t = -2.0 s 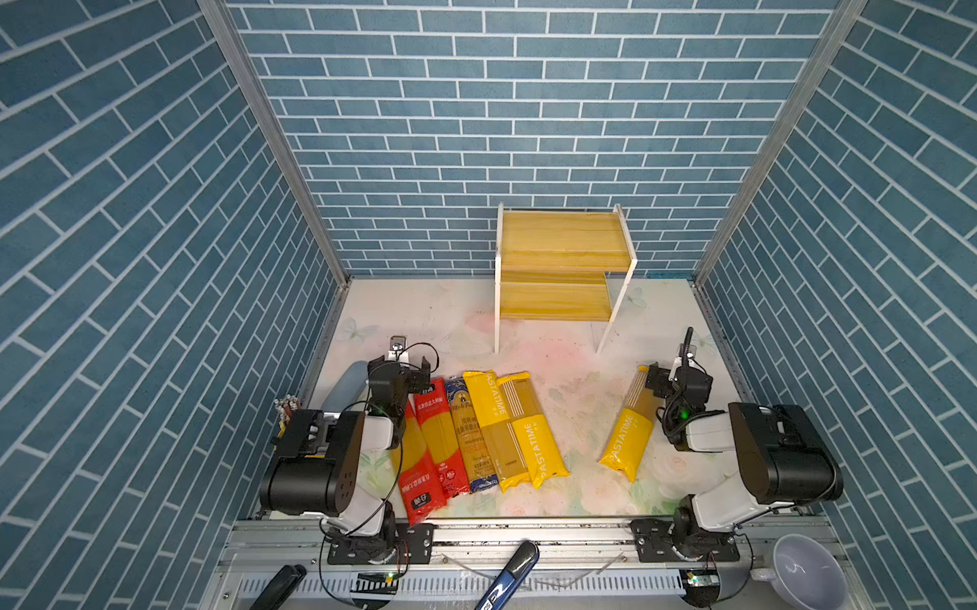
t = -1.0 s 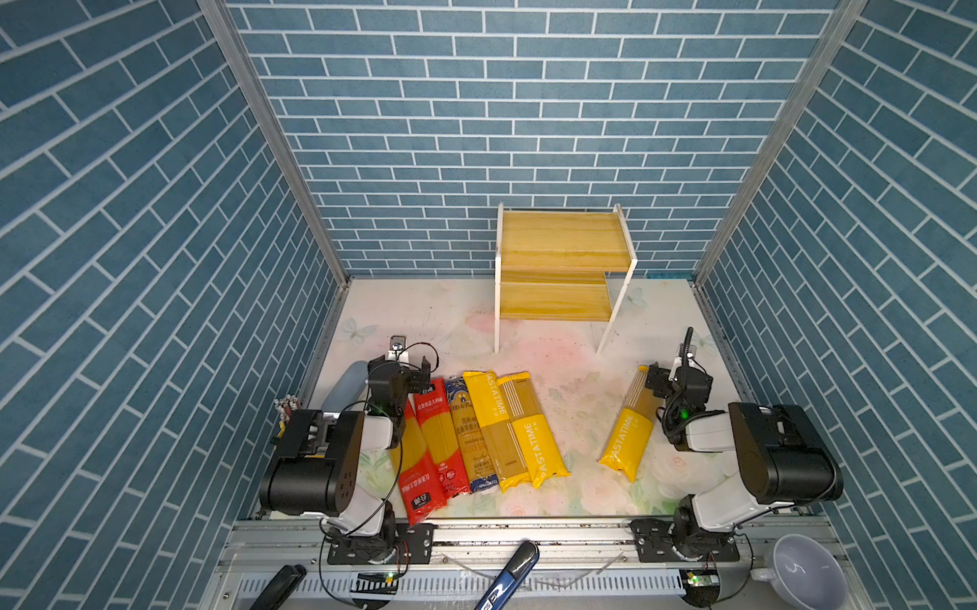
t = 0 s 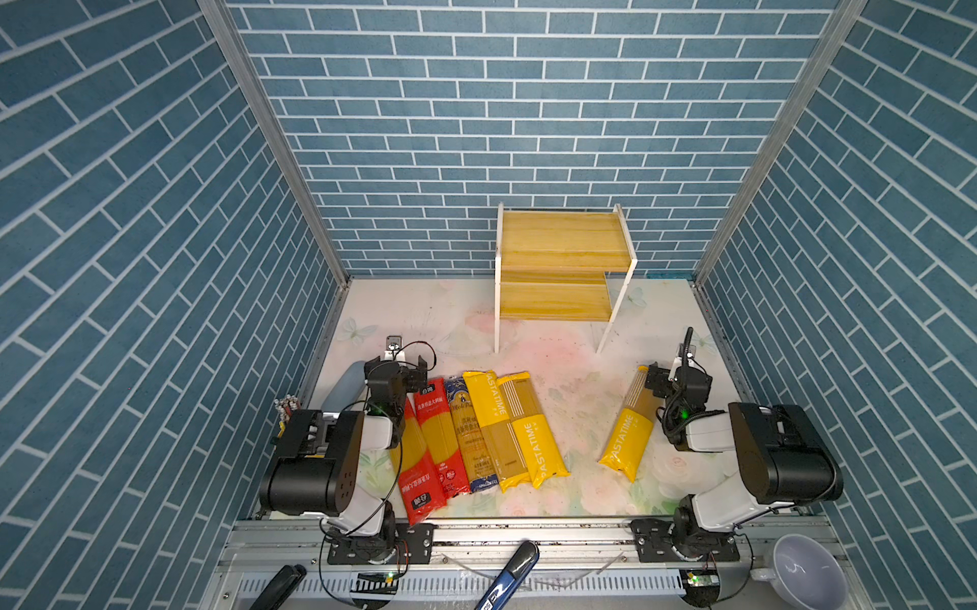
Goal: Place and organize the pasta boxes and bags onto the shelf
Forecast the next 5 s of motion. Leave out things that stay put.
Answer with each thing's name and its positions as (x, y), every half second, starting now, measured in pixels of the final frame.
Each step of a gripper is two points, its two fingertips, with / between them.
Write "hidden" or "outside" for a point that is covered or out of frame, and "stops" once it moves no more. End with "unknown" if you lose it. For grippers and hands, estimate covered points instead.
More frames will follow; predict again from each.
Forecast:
yellow spaghetti bag: (635, 422) (635, 422) (635, 422) (635, 422) (635, 422) (631, 417) (623, 417) (600, 413) (569, 403) (548, 390) (540, 379)
robot's left gripper: (381, 358)/(419, 358) (353, 348)/(394, 338) (358, 350)/(389, 331) (442, 377)/(477, 373) (516, 391)/(548, 397) (525, 393)/(557, 399) (533, 397)/(564, 404) (529, 396)/(561, 399) (499, 377)/(524, 367) (526, 381)/(543, 368) (536, 369)/(546, 359)
robot's right gripper: (656, 365)/(695, 372) (664, 351)/(704, 359) (676, 358)/(705, 374) (647, 411)/(670, 428) (633, 433)/(652, 451) (627, 426)/(634, 435) (620, 424)/(622, 425) (599, 420)/(601, 421) (571, 411)/(572, 411) (550, 400)/(551, 400) (543, 392)/(543, 392)

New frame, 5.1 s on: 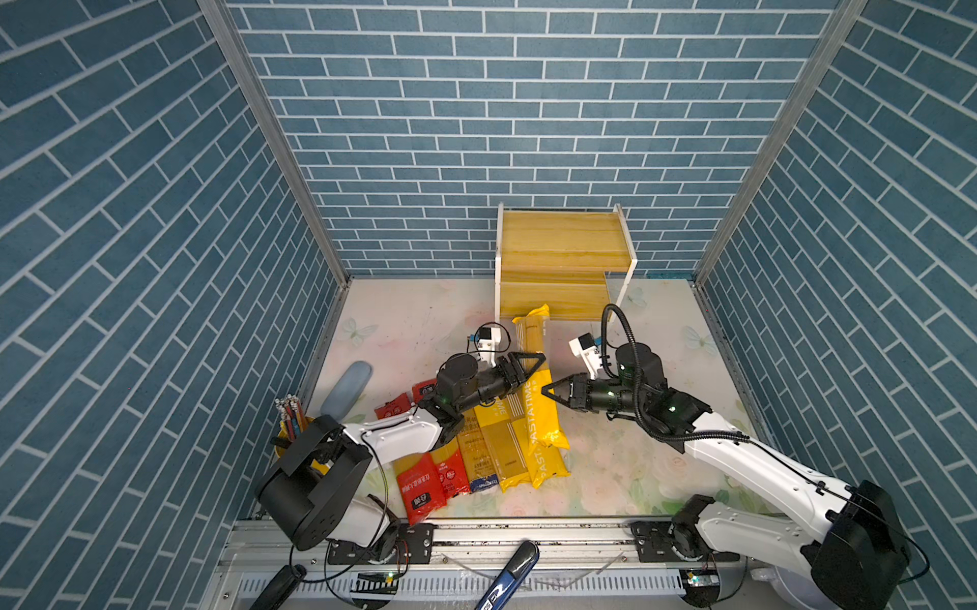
yellow spaghetti bag: (539, 377) (529, 374) (530, 365) (531, 355) (531, 339) (535, 311) (550, 240) (530, 236) stops
robot's left gripper: (536, 366)/(544, 357) (529, 359)/(533, 355) (530, 343)/(534, 340) (532, 335)/(536, 333) (526, 320)/(539, 314) (491, 295)/(509, 285) (479, 318)/(500, 308) (477, 330)/(499, 322) (483, 335)/(506, 327) (484, 335)/(507, 328) (492, 341)/(515, 333)
robot's right gripper: (542, 391)/(543, 391) (537, 381)/(542, 382) (531, 378)/(544, 378) (532, 371)/(545, 373) (525, 355)/(528, 357) (530, 326)/(533, 329) (546, 242)/(548, 246) (525, 243)/(528, 248) (525, 243)/(528, 249) (542, 241)/(552, 249) (548, 239)/(558, 245)

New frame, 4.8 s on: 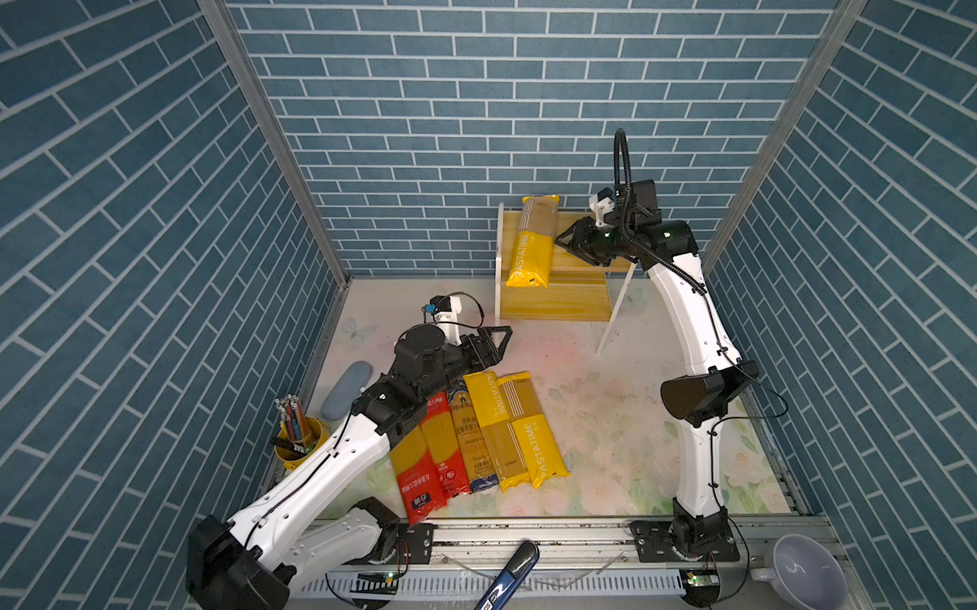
robot's left gripper: (488, 338)/(511, 330) (495, 342)/(518, 335) (495, 343)/(519, 336) (467, 346)/(495, 341) (475, 374)/(507, 374) (500, 393)/(532, 397) (509, 416)/(538, 420) (501, 419)/(531, 420) (499, 423)/(528, 422) (490, 419)/(520, 418) (486, 419)/(516, 418)
robot's right gripper: (554, 242)/(566, 249) (536, 232)/(545, 237) (528, 227)/(536, 232) (545, 249)/(556, 253) (566, 349)/(576, 349) (560, 409)/(571, 410) (542, 420)/(554, 424) (546, 419)/(559, 425) (535, 420)/(546, 427) (529, 409)/(536, 417) (531, 414)/(541, 423)

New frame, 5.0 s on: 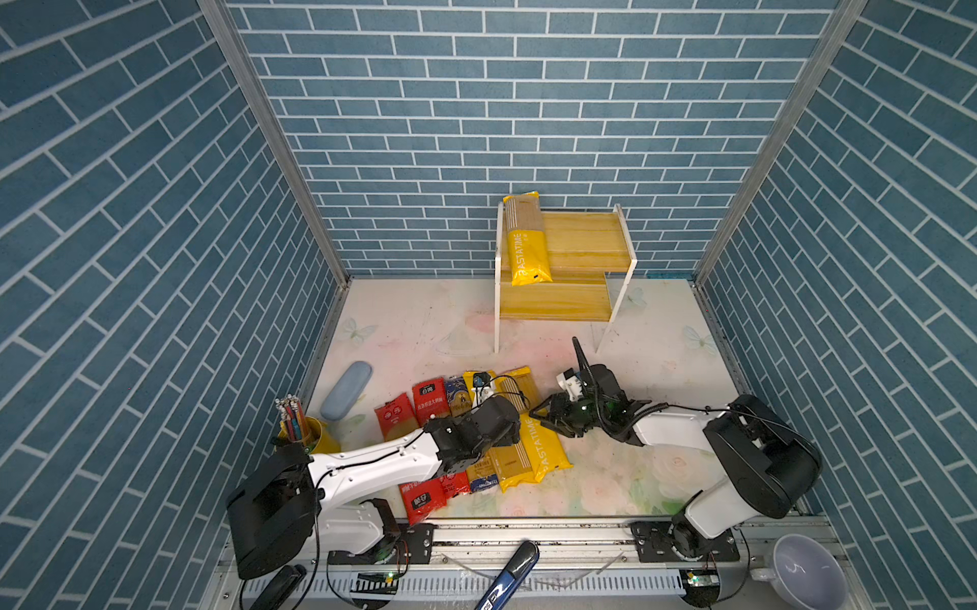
yellow spaghetti bag: (533, 422) (529, 421) (524, 415) (522, 404) (514, 393) (503, 378) (499, 377) (495, 375) (493, 369) (494, 365) (495, 346)
robot's left gripper: (486, 419)/(516, 418) (502, 425)/(530, 424) (506, 424)/(530, 423) (475, 397)/(502, 386) (488, 388)/(509, 374) (489, 369)/(505, 358) (492, 352)/(496, 349) (490, 349)/(494, 346) (488, 340)/(492, 338) (485, 337)/(496, 330) (485, 333)/(497, 326)
robot's right gripper: (531, 414)/(541, 423) (549, 426)/(564, 431) (532, 420)/(535, 422) (529, 403)/(531, 404) (517, 392)/(518, 393) (510, 386)/(510, 387) (509, 385)/(511, 388) (505, 382)/(510, 384) (507, 374)/(508, 375) (508, 370)/(509, 370) (507, 358)/(508, 358)

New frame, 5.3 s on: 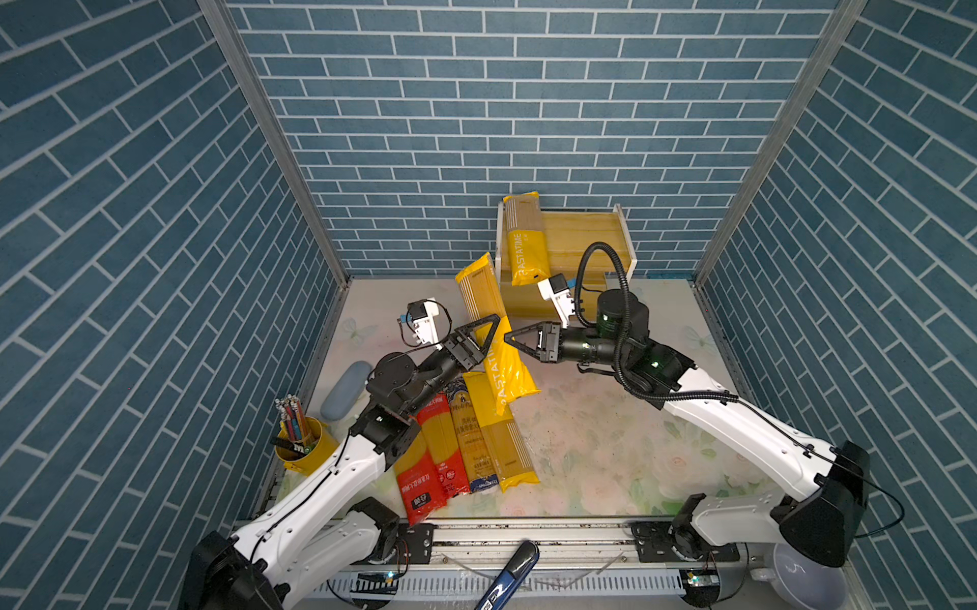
yellow spaghetti bag: (496, 332) (500, 303) (507, 291) (514, 295) (519, 292) (525, 289) (562, 251) (582, 227) (569, 234) stops
robot's left gripper: (486, 325)/(498, 318) (495, 293)/(503, 288) (501, 285)/(504, 282) (509, 287)/(512, 284) (513, 286)/(515, 284) (514, 282)/(520, 277) (510, 285)/(520, 277) (498, 315)/(510, 307) (512, 324)/(525, 316) stops
robot's right gripper: (506, 336)/(506, 336) (513, 302)/(513, 302) (515, 301)/(520, 302) (516, 307)/(524, 308) (519, 310)/(528, 311) (526, 298)/(529, 299) (569, 246)/(571, 249) (580, 236)/(582, 240) (567, 239)/(570, 243) (557, 238)/(560, 241) (560, 237)/(572, 243)

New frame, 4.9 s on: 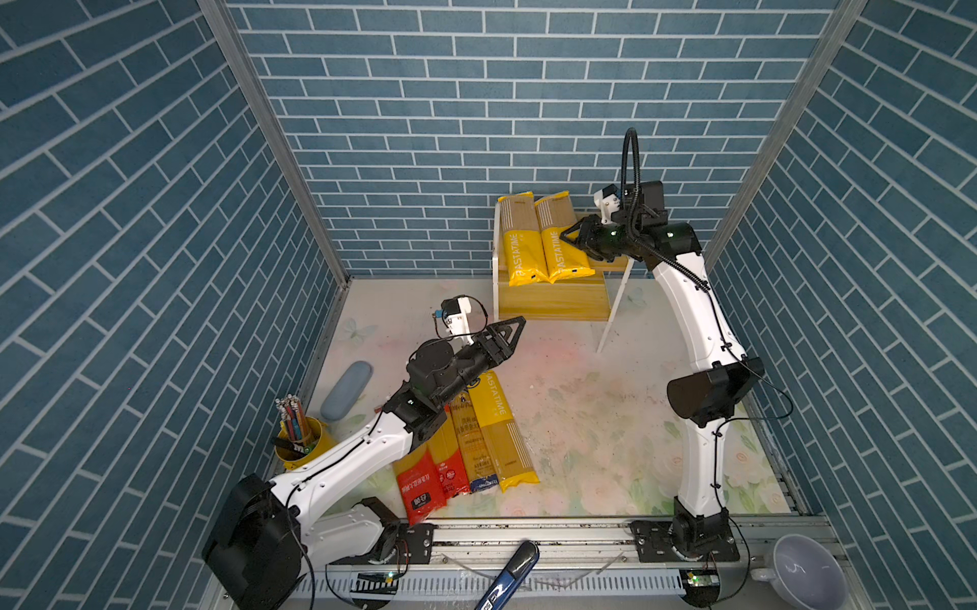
yellow spaghetti bag: (499, 429) (499, 429) (499, 429) (499, 429) (499, 429) (499, 429) (496, 427) (492, 425) (495, 424) (504, 419) (505, 407)
robot's left gripper: (511, 327)/(524, 320) (511, 328)/(524, 320) (481, 340)/(502, 335) (471, 383)/(497, 379) (464, 421)/(489, 415) (468, 434)/(492, 427) (470, 431)/(493, 425) (467, 430)/(489, 424) (466, 423)/(490, 418) (460, 387)/(487, 383) (457, 382)/(481, 374)
robot's right gripper: (559, 237)/(569, 243) (570, 241)/(584, 247) (580, 255)/(597, 259) (549, 363)/(562, 362) (526, 419)/(540, 420) (510, 428)/(524, 432) (493, 422)/(504, 428) (492, 422)/(501, 427) (498, 424)/(500, 425) (506, 414)/(507, 414) (509, 404)/(510, 405)

